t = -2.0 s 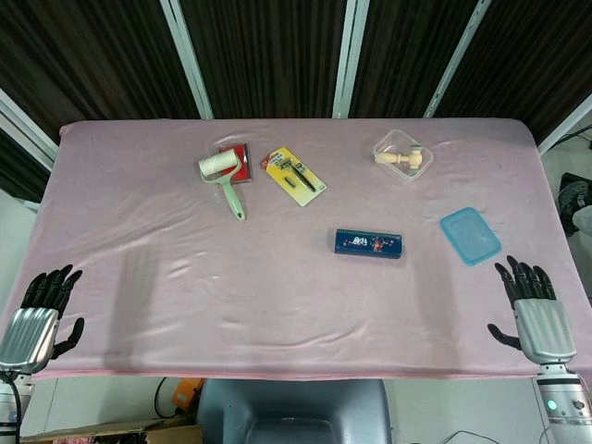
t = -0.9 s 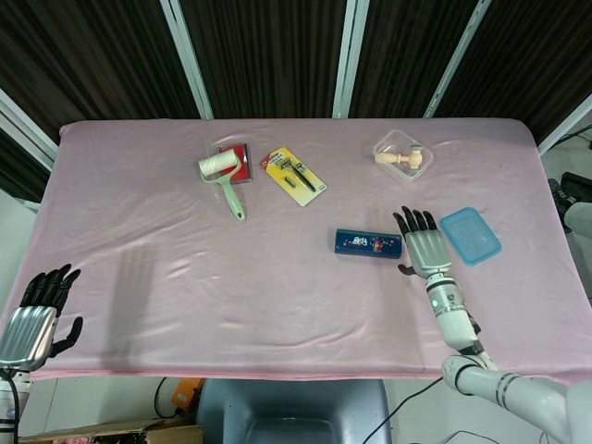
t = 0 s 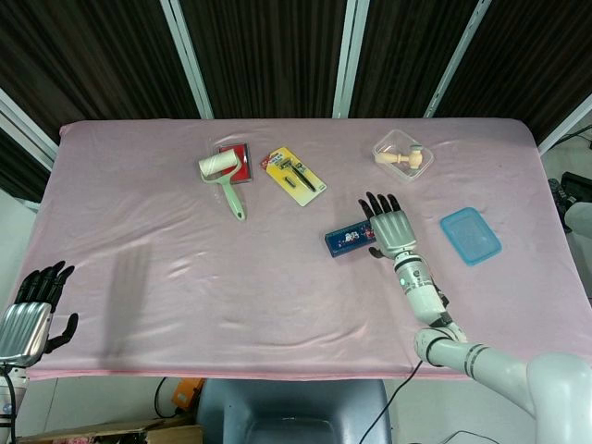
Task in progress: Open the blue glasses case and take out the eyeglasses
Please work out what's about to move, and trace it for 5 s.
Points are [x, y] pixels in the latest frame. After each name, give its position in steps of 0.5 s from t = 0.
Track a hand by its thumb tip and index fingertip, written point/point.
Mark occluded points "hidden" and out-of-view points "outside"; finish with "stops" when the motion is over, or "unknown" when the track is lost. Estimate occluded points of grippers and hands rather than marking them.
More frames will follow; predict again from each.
left robot hand: [75, 314]/[73, 267] [78, 315]/[77, 268] [78, 316]/[78, 269] [79, 317]/[79, 269] [79, 317]/[79, 269] [80, 318]/[80, 270] [81, 318]/[81, 270] [82, 318]/[83, 271] [83, 316]/[84, 269] [85, 318]/[88, 270] [88, 321]/[90, 273]
right robot hand: [370, 249]/[360, 201] [364, 244]/[350, 214] [364, 243]/[354, 216] [363, 243]/[352, 218] [363, 243]/[353, 218] [364, 241]/[355, 218] [362, 236]/[354, 215] [357, 230]/[349, 208] [352, 219]/[340, 186] [352, 231]/[339, 204] [356, 246]/[346, 230]

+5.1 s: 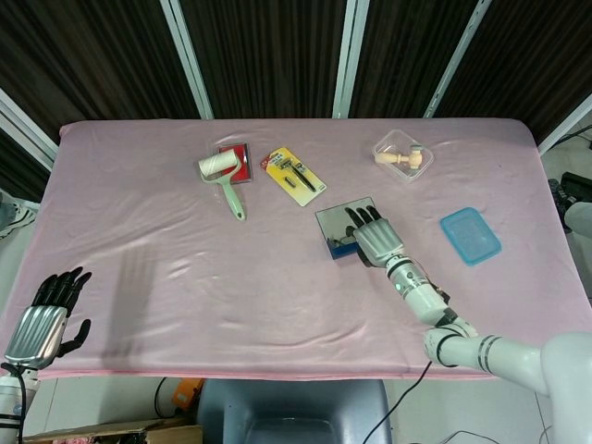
blue glasses case: [353, 228] [352, 228] [340, 241] [349, 263] [373, 273] [378, 260] [375, 246] stops
wire-frame eyeglasses: [358, 238] [358, 239] [351, 252] [365, 260] [378, 260] [376, 244] [370, 230] stops
left robot hand: [88, 321]/[91, 273] [86, 320]/[89, 273] [88, 322]/[92, 274] [94, 325]/[98, 277] [98, 324]/[103, 277] [98, 320]/[103, 274] [95, 318]/[99, 272] [96, 319]/[101, 273] stops
right robot hand: [357, 247]/[348, 232] [342, 260]/[331, 241] [342, 278]/[329, 259] [388, 300]/[374, 282] [419, 286]/[405, 268] [406, 260]/[395, 244] [389, 240]/[380, 220] [390, 230]/[382, 204] [376, 227]/[371, 209] stops

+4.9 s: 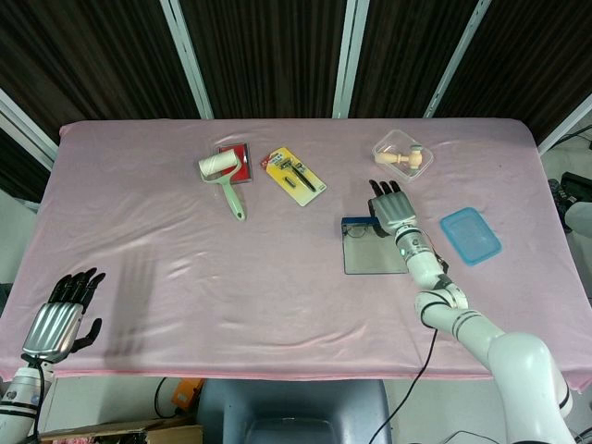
blue glasses case: [375, 245] [376, 246] [376, 241] [373, 242] [373, 244] [385, 233] [399, 227] stops
wire-frame eyeglasses: [370, 230] [370, 230] [370, 224] [369, 230] [371, 251] [379, 272] stops
right robot hand: [375, 225]/[373, 213] [375, 225]/[373, 213] [376, 219]/[374, 207] [374, 222]/[371, 208] [374, 223]/[371, 208] [386, 213]/[384, 196] [401, 216]/[396, 189] [385, 248]/[375, 220] [388, 269]/[382, 255] [383, 271]/[379, 263] [379, 271]/[377, 265]

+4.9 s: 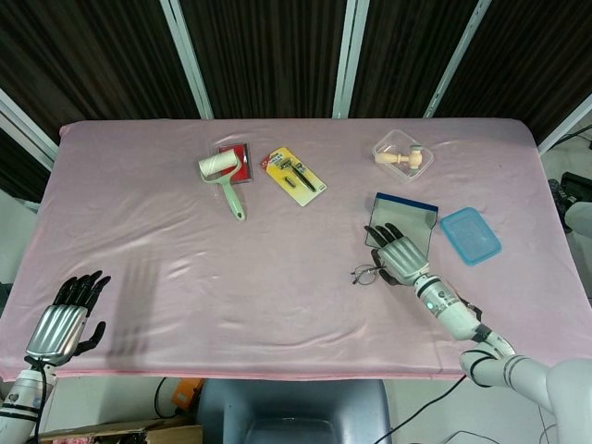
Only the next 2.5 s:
wire-frame eyeglasses: [379, 272] [364, 271] [304, 261] [277, 259] stops
left robot hand: [103, 323]/[110, 277] [102, 322]/[108, 276] [98, 320]/[104, 274] [96, 321]/[102, 274] [90, 318]/[94, 270] [78, 313]/[76, 265]
right robot hand: [380, 271]/[378, 265] [363, 269]/[361, 264] [302, 261]/[301, 256] [277, 256]/[269, 242] [325, 265]/[309, 225] [462, 301]/[461, 250]

